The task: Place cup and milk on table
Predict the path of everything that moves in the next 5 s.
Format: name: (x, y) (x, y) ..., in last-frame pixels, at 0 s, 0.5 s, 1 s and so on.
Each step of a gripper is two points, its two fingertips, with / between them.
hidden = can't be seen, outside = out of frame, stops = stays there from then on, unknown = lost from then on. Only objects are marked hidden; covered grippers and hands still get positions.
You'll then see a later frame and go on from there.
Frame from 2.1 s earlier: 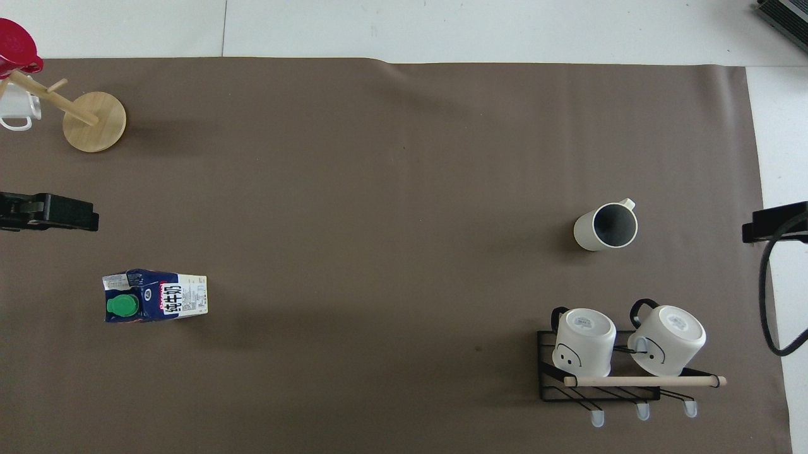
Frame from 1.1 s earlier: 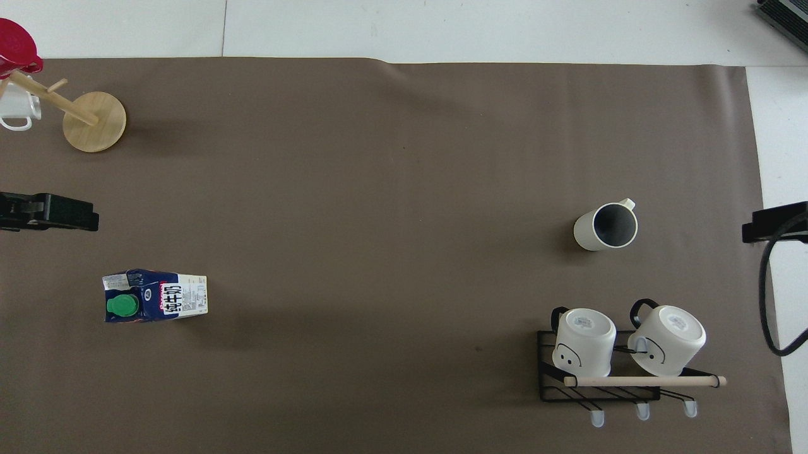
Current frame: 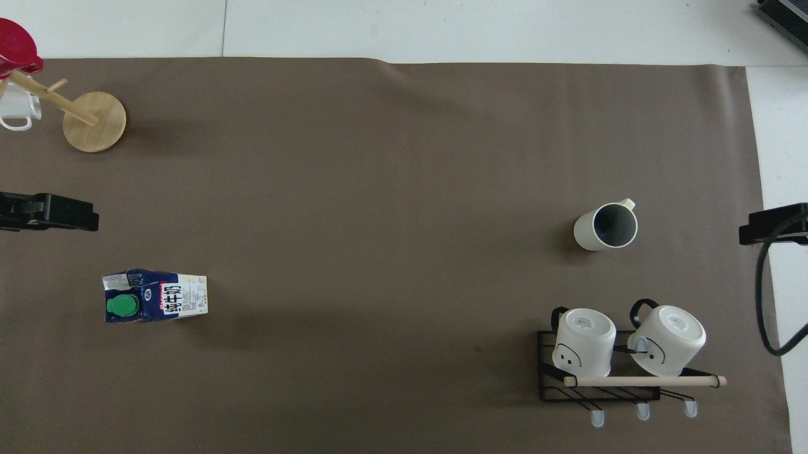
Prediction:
white mug with dark interior: (606, 227) (606, 227) (606, 227) (606, 227) (606, 227) (606, 227) (606, 227) (606, 227) (602, 222) (591, 209) (544, 210)
robot's left gripper: (86, 220)/(13, 222) (86, 220)/(13, 222) (86, 220)/(13, 222) (86, 220)/(13, 222) (87, 220)/(14, 221) (86, 220)/(12, 222) (85, 220)/(11, 222) (82, 228)/(8, 230) (81, 263)/(9, 267) (87, 265)/(20, 266) (109, 275)/(46, 275)
robot's right gripper: outside/(747, 235) outside/(746, 235) (764, 217)/(696, 214) (676, 208)/(619, 210) (636, 206)/(585, 209) (618, 215)/(571, 218) (612, 222)/(567, 224) (602, 222)/(574, 224) (589, 220)/(587, 220) (579, 198)/(577, 198) (525, 202)/(524, 201)

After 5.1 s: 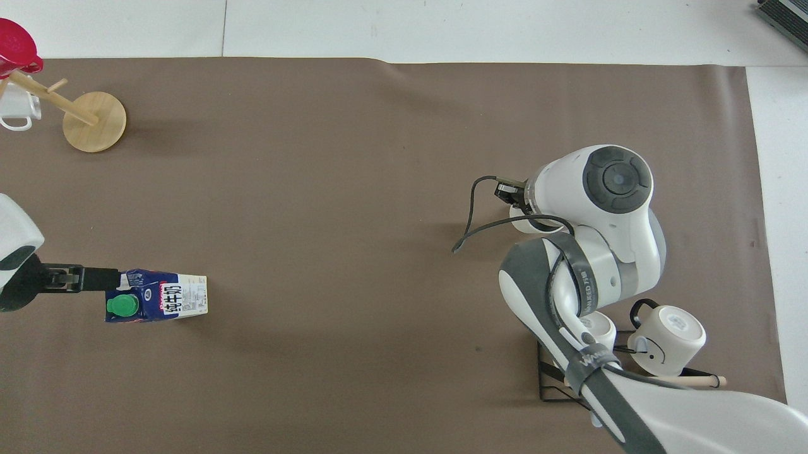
white mug with dark interior: (538, 211) hidden hidden hidden hidden hidden hidden hidden (425, 270) stops
blue milk carton with green cap: (155, 296) (155, 296) (155, 296) (155, 296) (155, 296) (155, 296) (155, 296) (155, 295) (150, 288) (149, 272) (184, 260)
robot's left gripper: (111, 278)/(48, 277) (127, 283)/(66, 280) (144, 287)/(84, 283) (150, 288)/(92, 284) (156, 291)/(100, 287) (156, 291)/(100, 287) (155, 291)/(104, 288) (150, 290)/(114, 288) (143, 285)/(113, 283) (129, 269)/(98, 268) (176, 247)/(144, 248)
robot's right gripper: (518, 203)/(516, 202) (455, 231)/(453, 230) (428, 250)/(426, 249) (413, 257)/(411, 256) (406, 260)/(404, 260) (409, 264)/(407, 263) (414, 265)/(402, 262) (440, 258)/(396, 242) (512, 250)/(458, 237) (623, 238)/(563, 230) (722, 243)/(660, 236)

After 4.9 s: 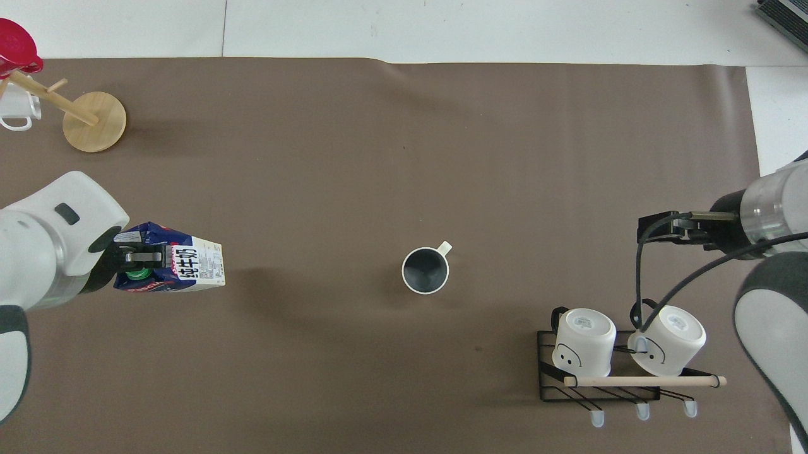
blue milk carton with green cap: (167, 259) (226, 262) (283, 261) (333, 261) (347, 264) stops
robot's left gripper: (159, 252)/(126, 253) (220, 253)/(190, 256) (282, 252)/(254, 256) (333, 250)/(307, 253) (350, 254)/(325, 257) (353, 255)/(327, 258) (366, 255)/(315, 260) (350, 234)/(292, 243) (225, 212)/(153, 216) (140, 220)/(64, 219) (108, 229)/(30, 229)
robot's right gripper: (701, 241)/(639, 235) (747, 247)/(686, 237) (760, 222)/(695, 214) outside/(737, 208) outside/(744, 223) outside/(737, 229) outside/(737, 229) outside/(739, 230) outside/(752, 232) stops

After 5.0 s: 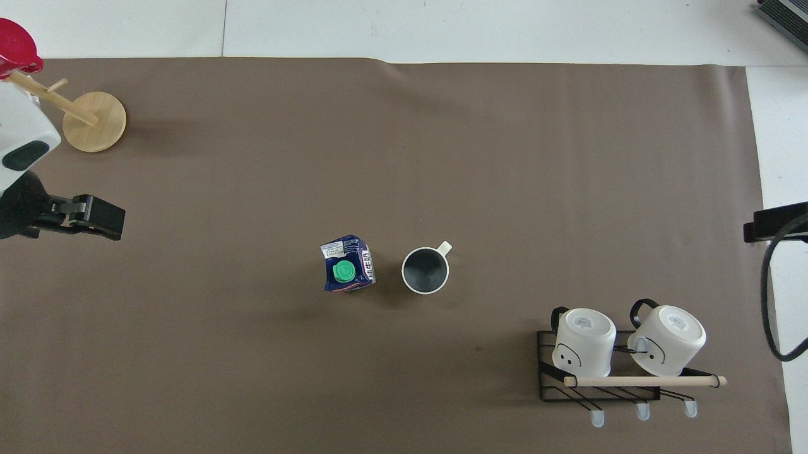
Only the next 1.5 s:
robot's left gripper: (109, 229)/(30, 229) (104, 231)/(28, 232) (104, 238)/(28, 238) (109, 254)/(33, 254)

